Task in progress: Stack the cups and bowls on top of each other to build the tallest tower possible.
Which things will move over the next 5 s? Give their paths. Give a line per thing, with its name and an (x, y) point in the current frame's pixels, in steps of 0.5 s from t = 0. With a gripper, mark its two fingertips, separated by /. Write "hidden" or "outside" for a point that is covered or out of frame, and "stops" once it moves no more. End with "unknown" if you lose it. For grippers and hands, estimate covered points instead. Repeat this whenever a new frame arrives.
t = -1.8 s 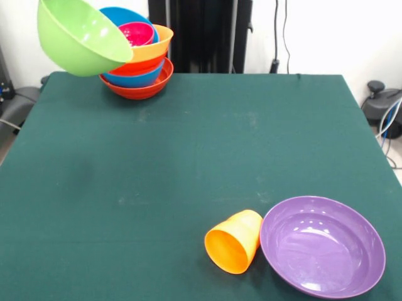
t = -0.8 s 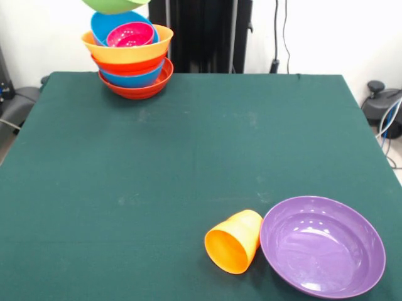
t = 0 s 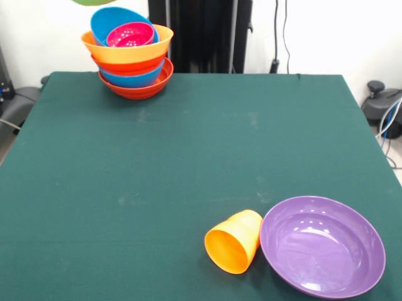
green bowl: (94, 2) (73, 3) (63, 3) (70, 4) (89, 5) (96, 6) (84, 8) (78, 7) (71, 3) hidden (72, 1)

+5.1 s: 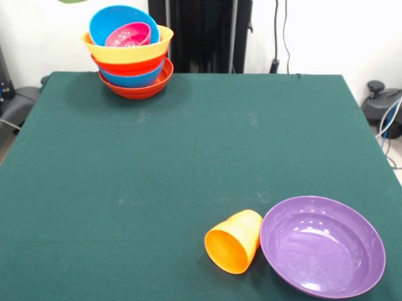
green bowl: (72, 1) (82, 2) (94, 3) (101, 3) (103, 4) (98, 4) hidden hidden hidden hidden hidden

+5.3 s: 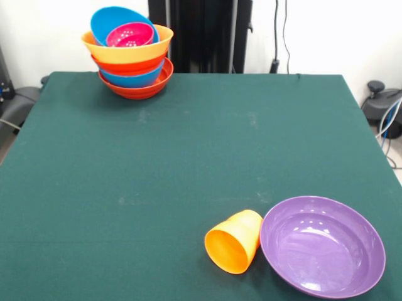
green bowl: hidden hidden hidden (76, 3) (80, 6) (88, 8) (100, 10) (109, 12) (103, 20) (105, 24) (105, 24)

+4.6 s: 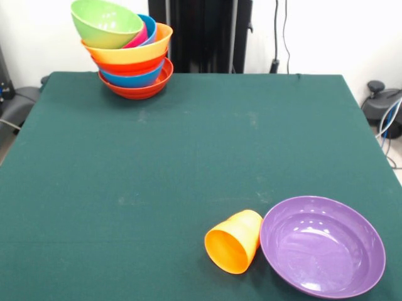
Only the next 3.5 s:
robot gripper: outside outside outside outside outside (75, 68)/(107, 71) (82, 123)/(114, 125) (99, 149)/(129, 152)

